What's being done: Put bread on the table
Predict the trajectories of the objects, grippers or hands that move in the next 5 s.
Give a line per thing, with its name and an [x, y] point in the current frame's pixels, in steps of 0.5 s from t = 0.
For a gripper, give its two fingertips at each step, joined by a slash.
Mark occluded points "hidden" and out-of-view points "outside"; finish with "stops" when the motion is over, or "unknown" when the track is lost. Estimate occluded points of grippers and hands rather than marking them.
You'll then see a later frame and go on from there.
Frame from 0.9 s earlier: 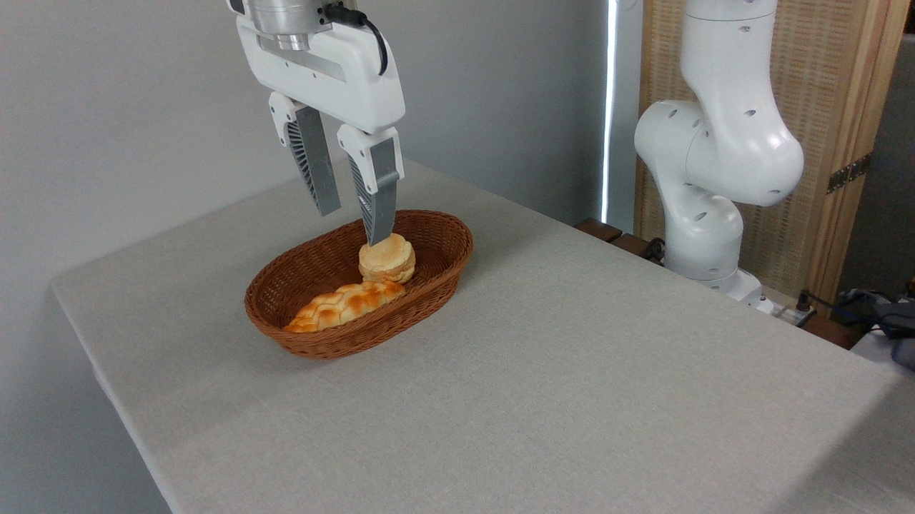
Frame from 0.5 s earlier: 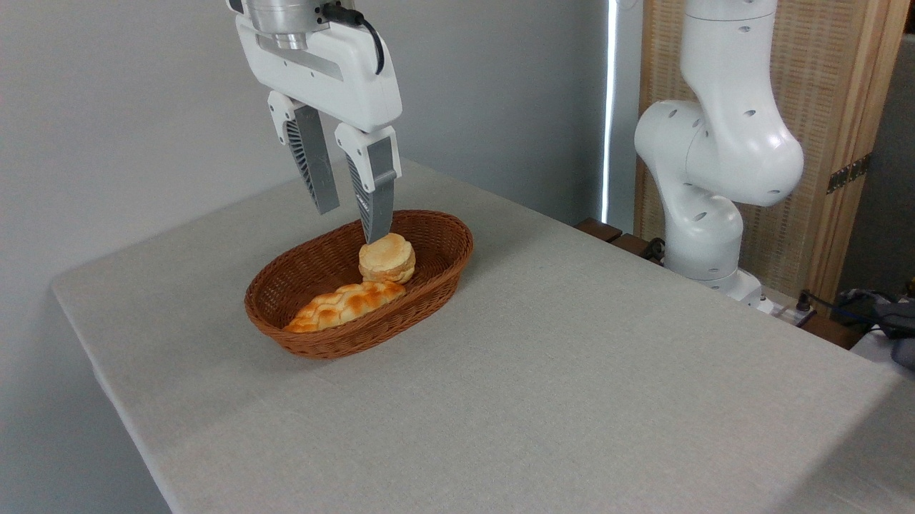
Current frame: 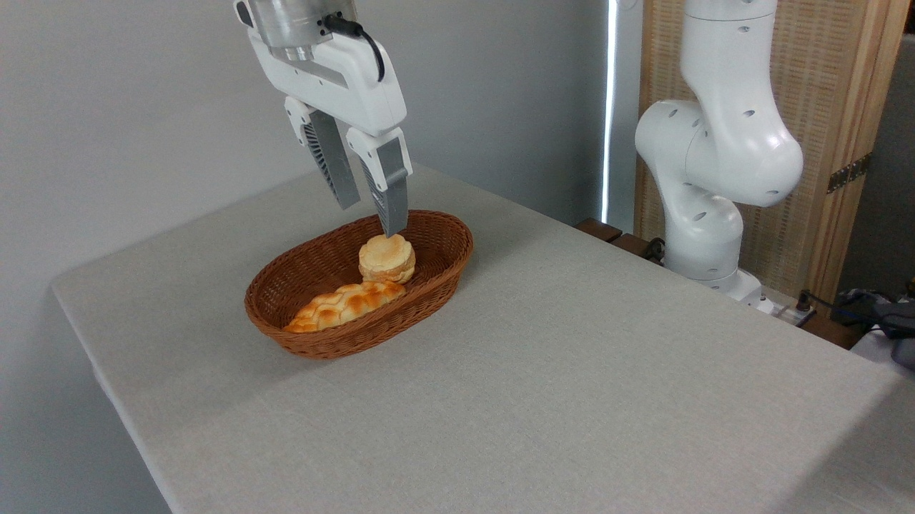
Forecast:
round pale biscuit bread: [387, 258] [387, 258] [387, 258] [387, 258] [387, 258] [388, 259] [390, 261] [381, 260] [366, 259] [355, 279] [362, 328]
robot gripper: [350, 206]/[396, 233] [342, 213]/[373, 244] [360, 227]/[387, 258] [371, 236]/[396, 267] [373, 236]/[396, 266] [378, 243]/[398, 272] [383, 250]/[400, 275] [375, 251]/[390, 272] [359, 248]/[374, 266] [346, 265]/[365, 286] [355, 311]/[374, 334]

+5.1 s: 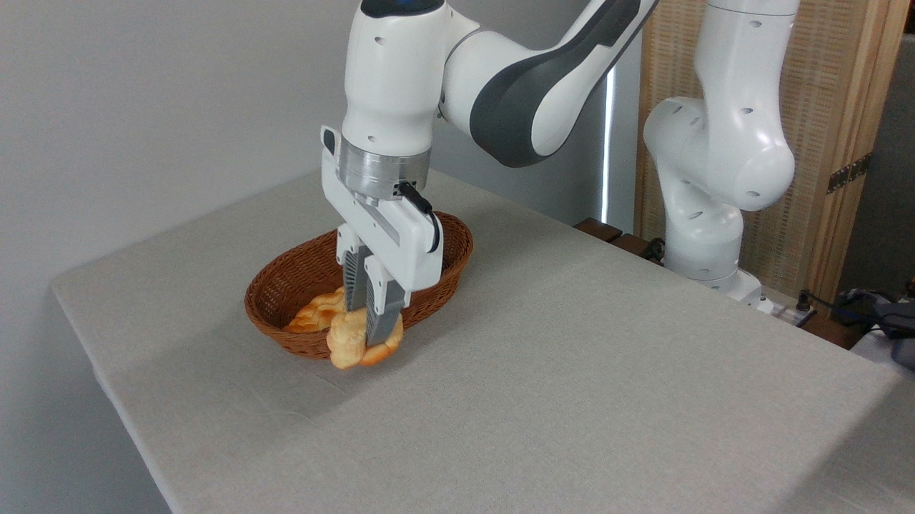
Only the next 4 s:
round pale biscuit bread: [365, 338] [393, 367] [405, 380] [408, 413] [415, 431] stops
robot gripper: [357, 321]/[376, 344] [395, 354]/[399, 377] [409, 371]/[409, 395] [414, 366]/[412, 406] [413, 343]/[418, 395] [385, 280]/[423, 322] [355, 253]/[410, 286] [340, 246]/[392, 278] [327, 241]/[377, 271]

